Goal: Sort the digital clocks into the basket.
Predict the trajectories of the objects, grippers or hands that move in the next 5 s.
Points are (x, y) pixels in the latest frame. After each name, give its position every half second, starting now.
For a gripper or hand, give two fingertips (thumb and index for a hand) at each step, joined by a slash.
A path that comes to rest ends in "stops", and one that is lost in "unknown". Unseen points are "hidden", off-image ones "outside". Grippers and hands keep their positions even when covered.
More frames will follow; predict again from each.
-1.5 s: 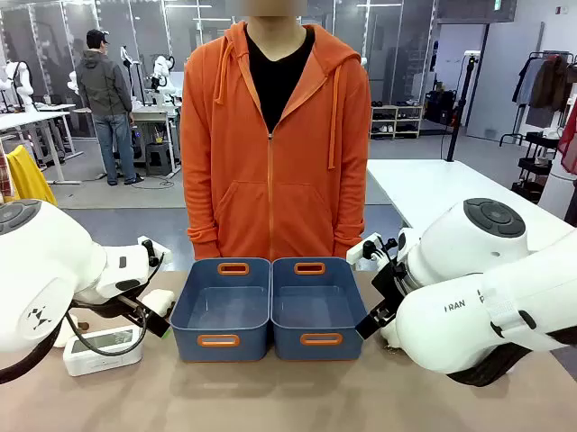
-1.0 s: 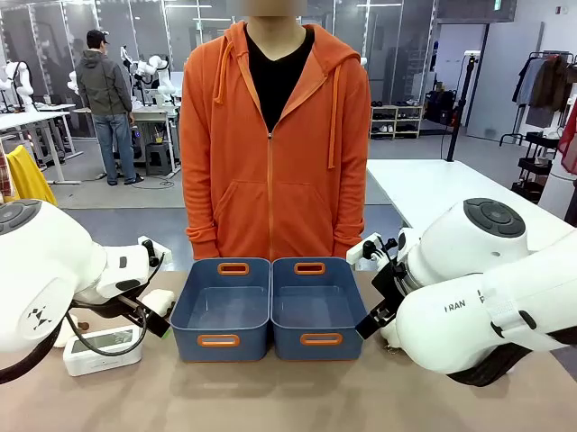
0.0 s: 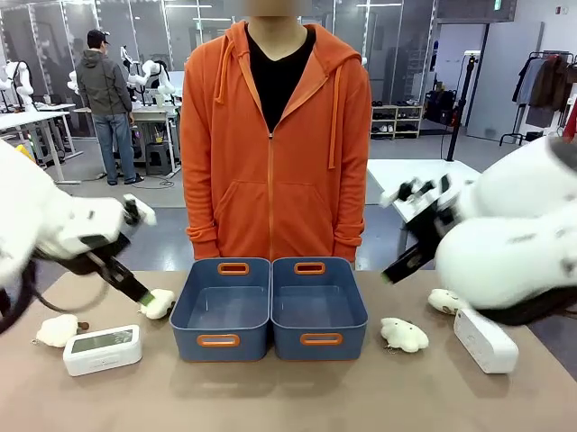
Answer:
white cloud plush toy: (158, 304) (158, 304) (158, 304) (158, 304) (160, 293) (214, 284) (301, 279) (322, 307) stops
hand on the left: outside outside (197, 253)/(194, 262) (182, 278)/(168, 291) (174, 289)/(154, 302) (226, 277)/(210, 292) (310, 265)/(299, 285) (332, 285)/(325, 301) (306, 277)/(301, 291) (257, 268)/(251, 282) outside
hand on the right: outside outside outside (343, 275)/(347, 284) (343, 273)/(348, 283) (348, 271)/(353, 280) (355, 269)/(361, 278) (358, 267)/(364, 274) (351, 262)/(358, 267) (344, 254)/(351, 260) (348, 255)/(354, 263)
robot's left gripper: (146, 296)/(123, 274) (52, 244)/(35, 228) (17, 248)/outside stops
robot's right gripper: (419, 252)/(390, 274) (509, 239)/(493, 263) (544, 246)/(531, 266) (544, 248)/(530, 269) (544, 248)/(531, 270) (545, 248)/(531, 270) (545, 248)/(531, 270) (551, 256)/(533, 277) (523, 279)/(489, 291) (511, 304)/(473, 310) (509, 328)/(470, 333)

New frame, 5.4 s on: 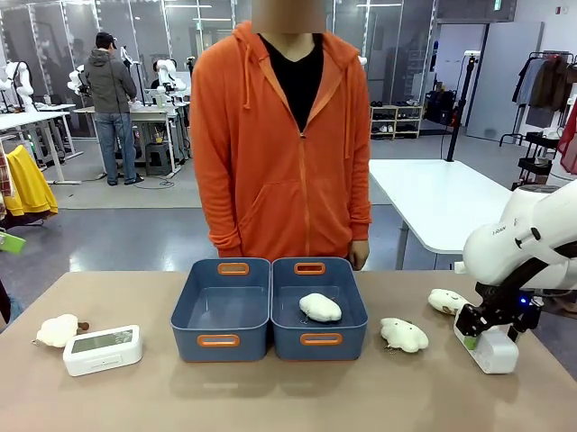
white digital clock: (485, 339) (490, 338) hidden hidden hidden hidden (561, 232) (494, 217) (386, 227) (286, 251) (221, 274)
white cloud plush toy: (404, 335) (404, 335) (403, 334) (400, 334) (350, 304) (308, 286) (301, 309) (296, 311) stops
hand on the left: outside (243, 266)/(236, 274) (241, 264)/(235, 273) (238, 261)/(232, 272) (237, 263)/(230, 272) (234, 264)/(227, 273) (227, 263)/(221, 274) outside outside outside outside
hand on the right: (351, 263)/(356, 270) (361, 258)/(361, 267) (369, 281)/(377, 297) (376, 324)/(400, 349) (329, 298)/(343, 319) (290, 281)/(295, 299) (293, 285)/(298, 302) (330, 239)/(328, 246) (337, 240)/(338, 247) (344, 245)/(345, 252) (350, 253)/(352, 260)
robot's right gripper: (502, 348)/(478, 350) (496, 349)/(482, 350) (538, 322)/(520, 325) outside outside outside (565, 238)/(562, 245) (485, 220)/(481, 233) (383, 229)/(379, 248) (266, 254)/(259, 274) (221, 273)/(214, 291)

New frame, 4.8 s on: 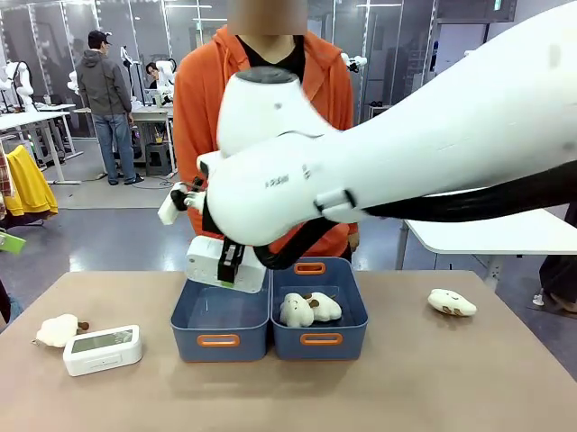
white digital clock: (226, 265) (213, 287) (212, 303) (226, 312) (231, 320) stops
white cloud plush toy: (59, 330) (59, 330) (59, 330) (59, 330) (59, 330) (59, 330) (59, 330) (69, 327) (117, 307) (175, 269) (243, 244)
hand on the left: outside outside (258, 262)/(251, 272) outside outside outside (136, 274)/(119, 285) (105, 314)/(57, 328) (135, 307)/(114, 319) (190, 266)/(171, 282) (254, 236)/(237, 257)
hand on the right: (348, 248)/(350, 255) (352, 260)/(357, 267) (357, 268)/(363, 276) (356, 270)/(362, 278) (349, 271)/(355, 279) outside outside (299, 264)/(305, 273) (305, 264)/(311, 273) (324, 265)/(331, 274) (343, 266)/(350, 274)
robot's right gripper: (235, 264)/(227, 283) (210, 289)/(202, 306) (220, 302)/(213, 317) (237, 296)/(224, 321) (237, 291)/(223, 317) (237, 293)/(223, 319) (237, 292)/(223, 318) (278, 251)/(270, 274) (359, 254)/(348, 272) (453, 261)/(437, 272) (498, 251)/(479, 258)

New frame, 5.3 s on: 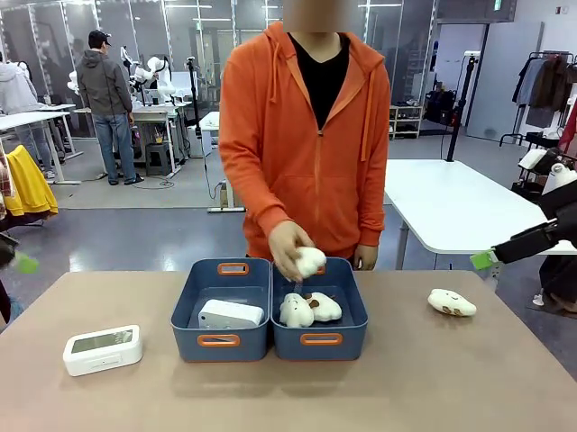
white digital clock: (103, 350) (103, 350) (103, 350) (103, 350) (103, 350) (103, 350) (104, 349) (115, 334) (155, 292) (196, 250) (227, 274)
white cloud plush toy: (307, 262) (319, 301) (315, 293) stops
white cloud plush toy: (452, 302) (452, 302) (452, 302) (452, 302) (452, 302) (452, 302) (452, 302) (449, 300) (433, 288) (417, 275) (330, 254)
hand on the left: (314, 247)/(300, 271) (324, 292)/(324, 313) (315, 249)/(305, 262) (284, 256)/(275, 267) (254, 262)/(245, 273) (237, 264)/(231, 274) (248, 258)/(241, 268) (262, 254)/(253, 262) (257, 253)/(249, 261) (253, 252)/(245, 261) (246, 247)/(238, 257)
hand on the right: (355, 265)/(362, 271) (369, 263)/(371, 269) (358, 264)/(362, 271) (354, 264)/(360, 271) (350, 264)/(357, 272) (353, 265)/(360, 272) (391, 258)/(395, 265) (427, 291)/(454, 299) (420, 281)/(441, 291) (414, 270)/(429, 283) (323, 238)/(320, 259)
robot's left gripper: (33, 271)/(16, 249) (43, 337)/(50, 298) (77, 355)/(83, 319) (92, 350)/(95, 318) (94, 357)/(94, 327) (91, 367)/(92, 337) (91, 368)/(92, 357) (93, 355)/(96, 333) (108, 273)/(116, 251) (186, 277)/(189, 252) (217, 290)/(215, 264)

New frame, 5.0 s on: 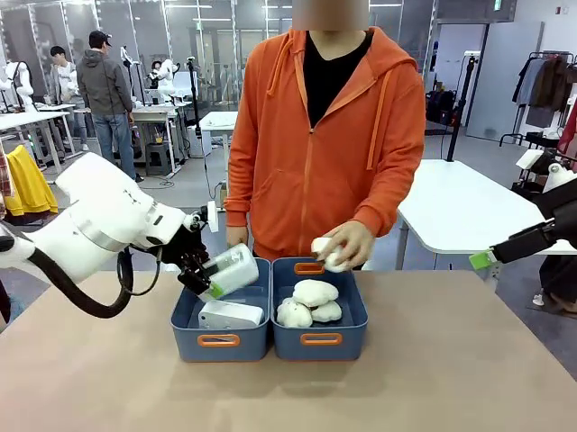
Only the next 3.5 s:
white digital clock: (227, 274) (241, 301) stops
white cloud plush toy: (330, 254) (305, 295) (299, 306) (298, 317) (316, 329) (321, 332) stops
hand on the left: (246, 247)/(238, 257) (239, 249)/(234, 257) (230, 256)/(223, 265) (223, 262)/(215, 273) outside (229, 266)/(222, 275) (246, 262)/(239, 271) (261, 258)/(252, 268)
hand on the right: (323, 238)/(320, 259) (298, 277)/(293, 303) (348, 255)/(346, 270) (389, 237)/(388, 243) outside (358, 255)/(361, 262) (366, 263)/(371, 271) (372, 270)/(379, 278)
robot's left gripper: (217, 290)/(215, 264) (217, 293)/(214, 267) (214, 289)/(211, 263) (215, 290)/(212, 264) (190, 259)/(186, 239) (90, 214)/(82, 206) (51, 238)/(38, 230) (53, 231)/(41, 223)

